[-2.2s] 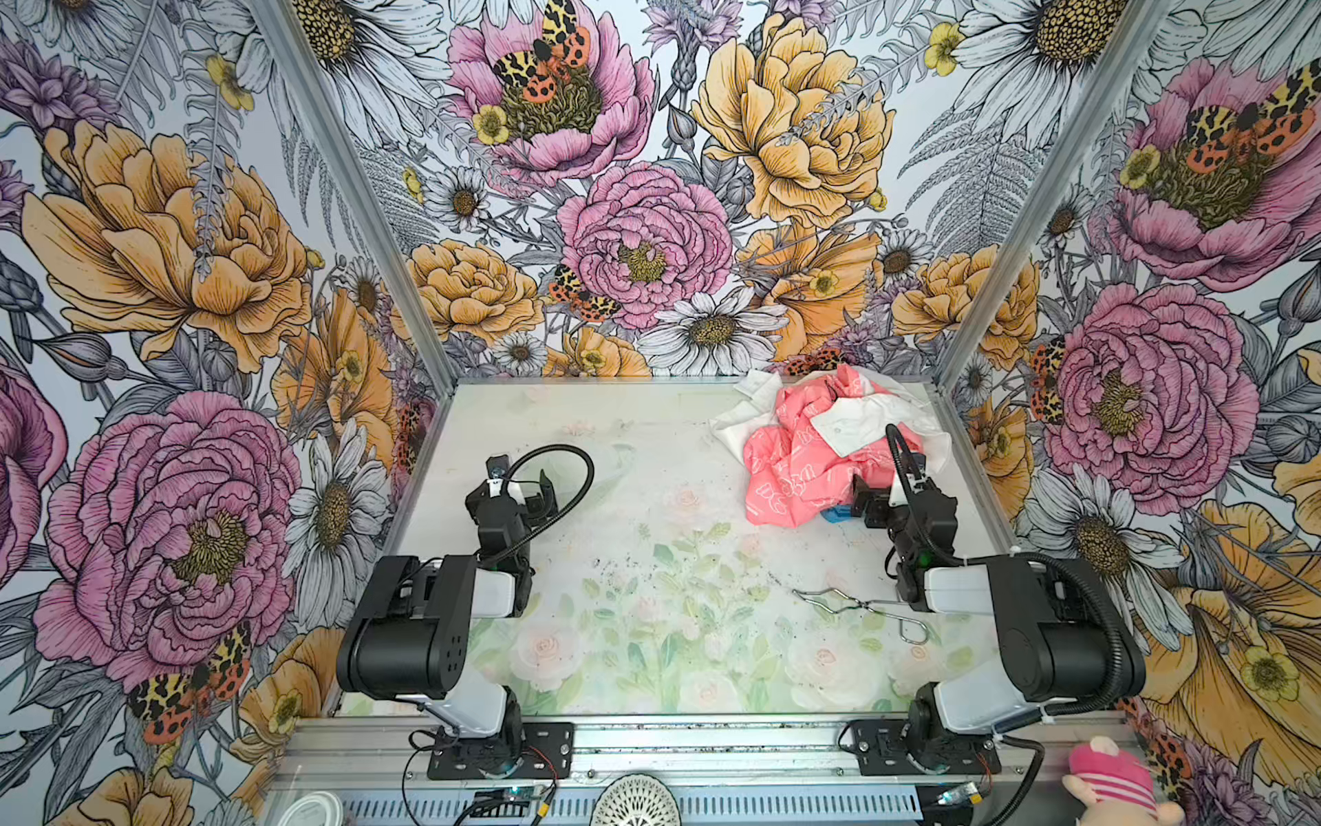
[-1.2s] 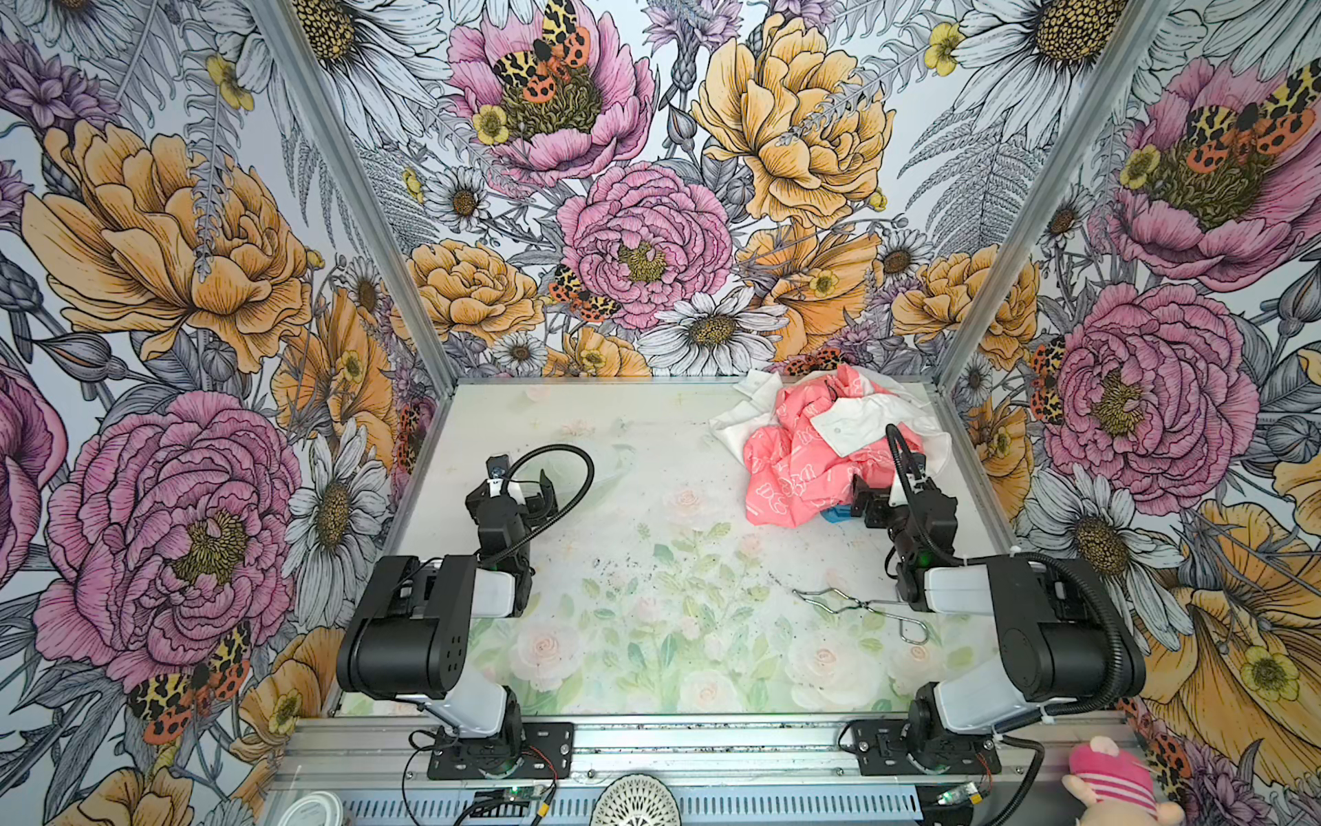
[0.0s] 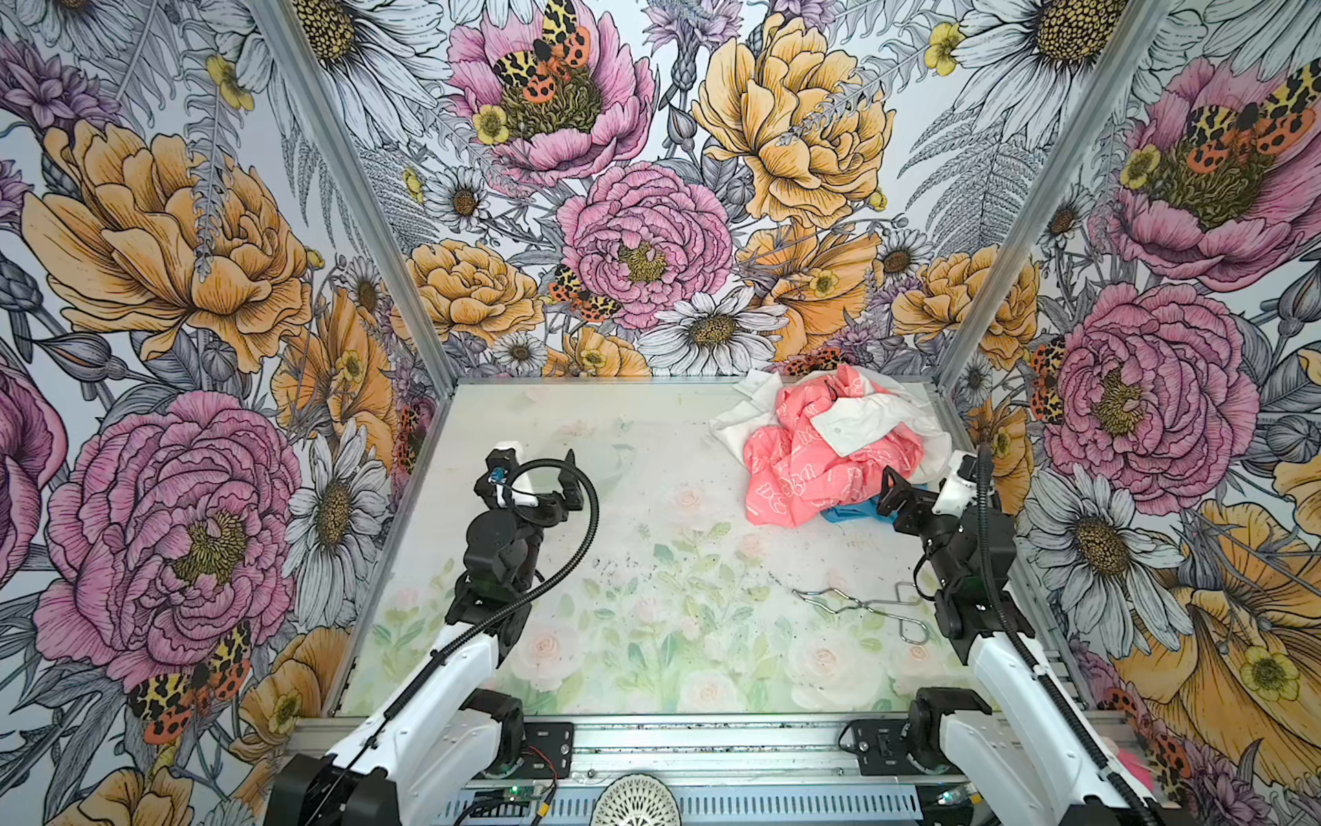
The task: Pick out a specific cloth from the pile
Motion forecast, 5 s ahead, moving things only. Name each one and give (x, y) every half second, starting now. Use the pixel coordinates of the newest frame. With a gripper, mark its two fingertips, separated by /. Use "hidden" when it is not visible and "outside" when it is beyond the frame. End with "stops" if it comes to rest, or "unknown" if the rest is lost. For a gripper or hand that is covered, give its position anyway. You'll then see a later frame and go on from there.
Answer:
left gripper: (502, 452)/(572, 448) (545, 467)/(612, 481) (576, 491)/(636, 520) (571, 496)/(632, 525) stops
right gripper: (885, 467)/(935, 473) (886, 487)/(925, 491) (892, 508)/(918, 508) (896, 510)/(923, 508) (896, 502)/(923, 500) (898, 491)/(920, 490) (905, 481)/(919, 482) (910, 469)/(918, 472) (909, 454)/(917, 456) (910, 440)/(918, 442) (921, 423)/(929, 425)

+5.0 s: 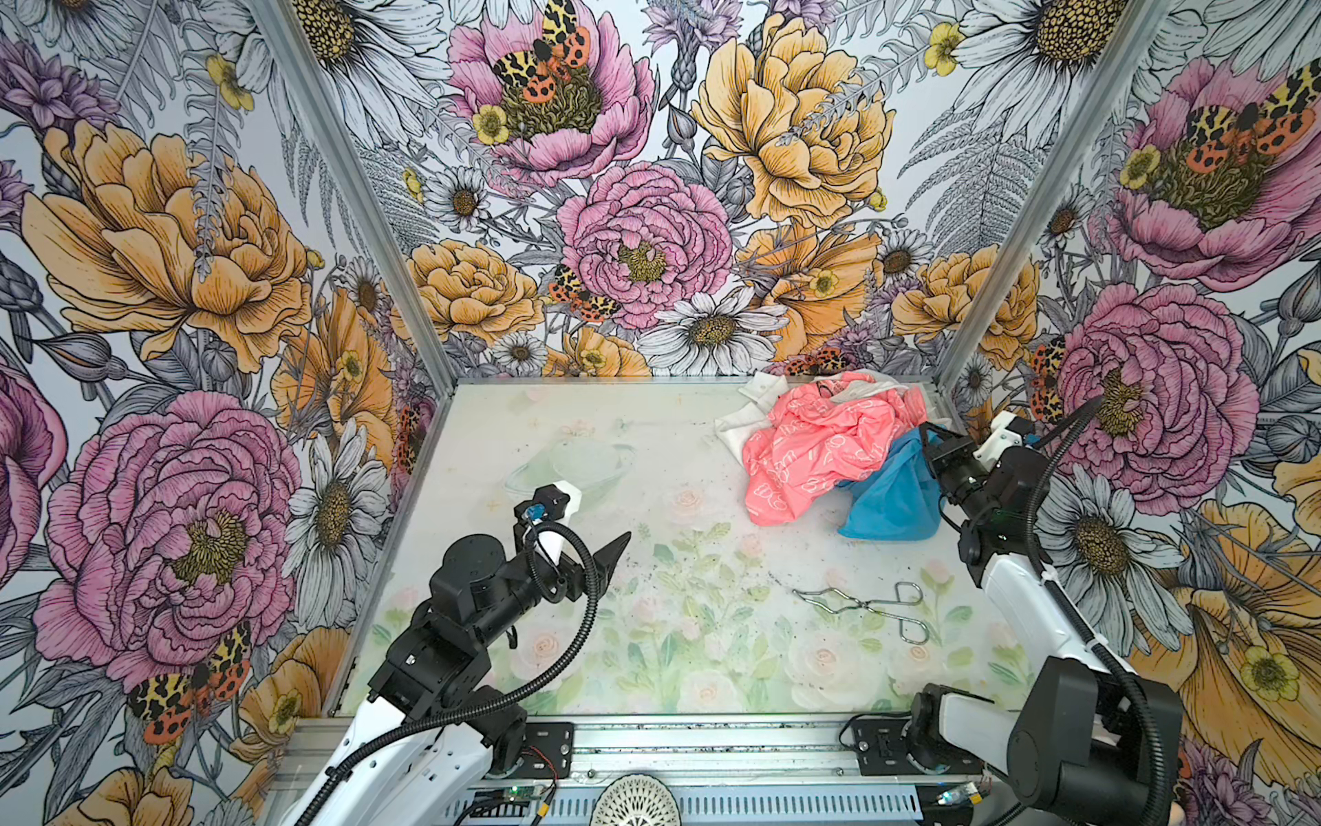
blue cloth: (894, 487) (909, 482) (918, 469) (921, 454) (905, 432) (888, 410) (841, 391) (750, 393) (658, 396) (612, 400) (588, 435)
right gripper: (921, 423)/(929, 425) (932, 406)/(938, 408) (949, 377)/(955, 380) (959, 346)/(966, 349) (947, 308)/(954, 311) (934, 271)/(942, 272) (869, 250)/(878, 249) (762, 262)/(769, 260) (654, 275)/(660, 273) (589, 290)/(595, 287) (569, 374)/(577, 366)

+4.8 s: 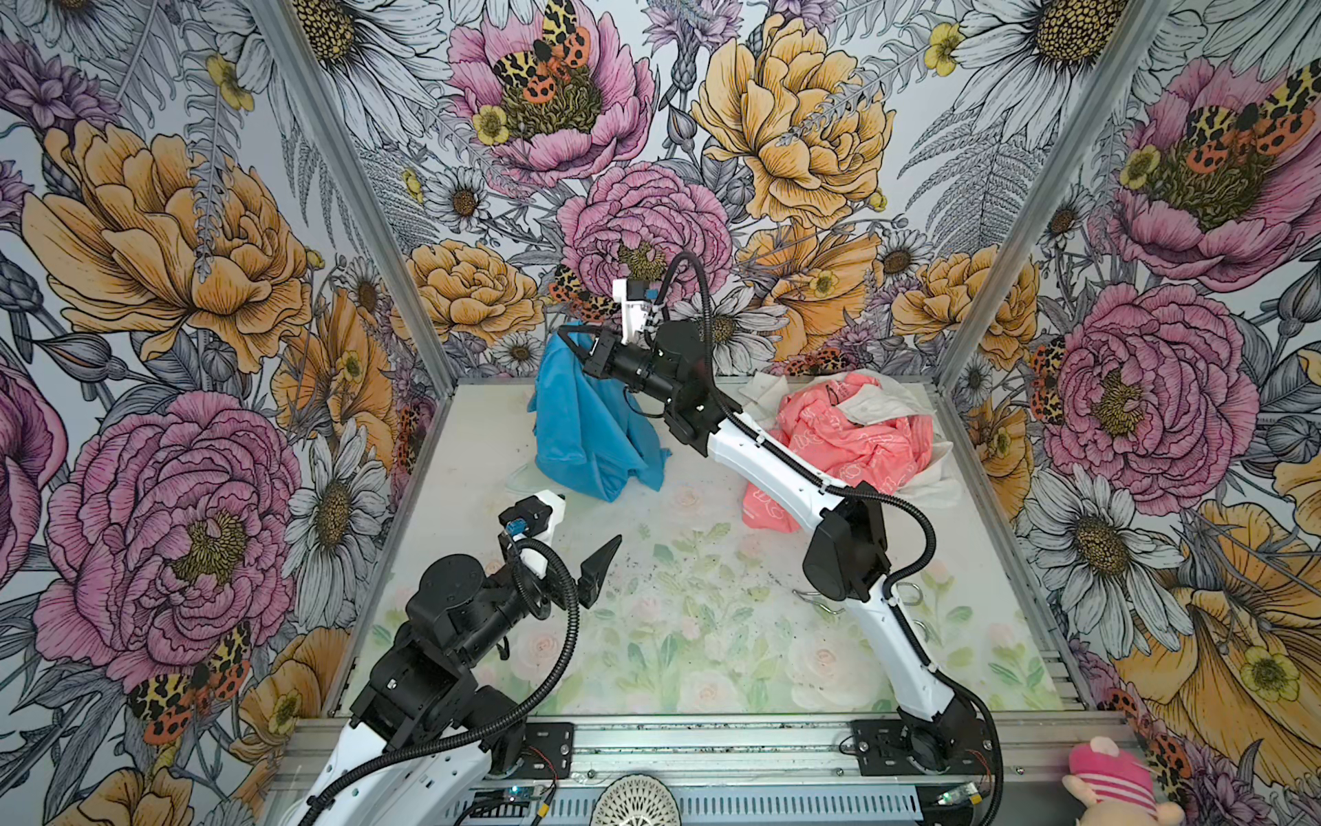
blue cloth: (590, 421) (585, 456) (585, 463) (587, 463) (588, 463) (590, 465) (582, 460) (501, 414) (515, 438) (523, 452) (524, 454)
left gripper: (559, 506)/(621, 535) (559, 506)/(621, 533) (552, 500)/(616, 526) (565, 467)/(619, 482) (578, 436)/(621, 440) (584, 446)/(619, 450) (553, 427)/(566, 430) (468, 362)/(480, 364) (490, 389)/(502, 391) (501, 433)/(520, 437) (485, 448)/(523, 450)
right gripper: (559, 330)/(566, 326) (583, 441)/(595, 426) (621, 456)/(623, 434) (722, 463)/(715, 427) (824, 504)/(817, 456) (832, 518)/(828, 471) (838, 525)/(836, 475) (834, 525)/(832, 477) stops

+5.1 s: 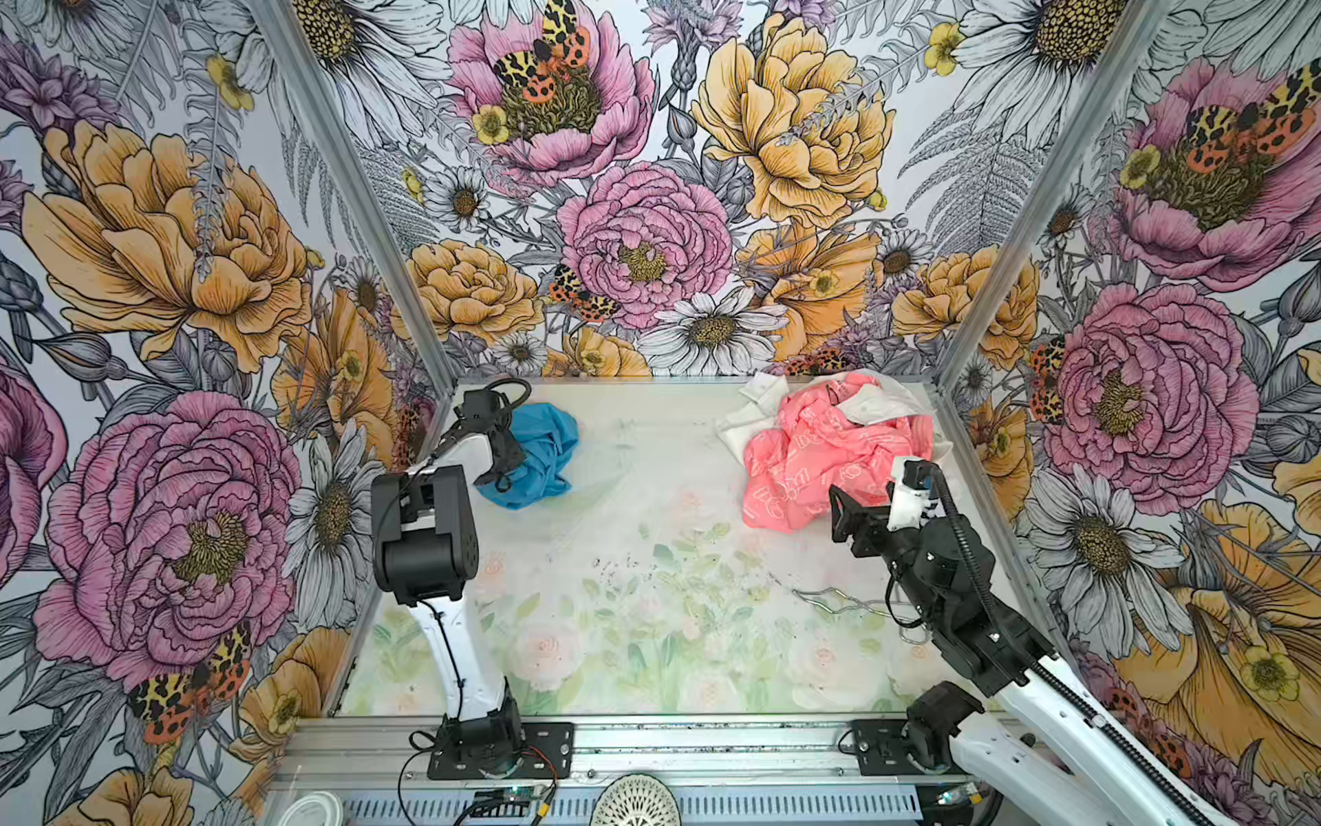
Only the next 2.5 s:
left gripper: (481, 448)/(522, 450) (469, 423)/(523, 421) (481, 447)/(540, 445) (487, 485)/(546, 482) stops
right gripper: (834, 535)/(832, 487) (836, 534)/(836, 487) (854, 523)/(874, 493) (870, 504)/(920, 500) (863, 490)/(916, 489) (861, 481)/(914, 481)

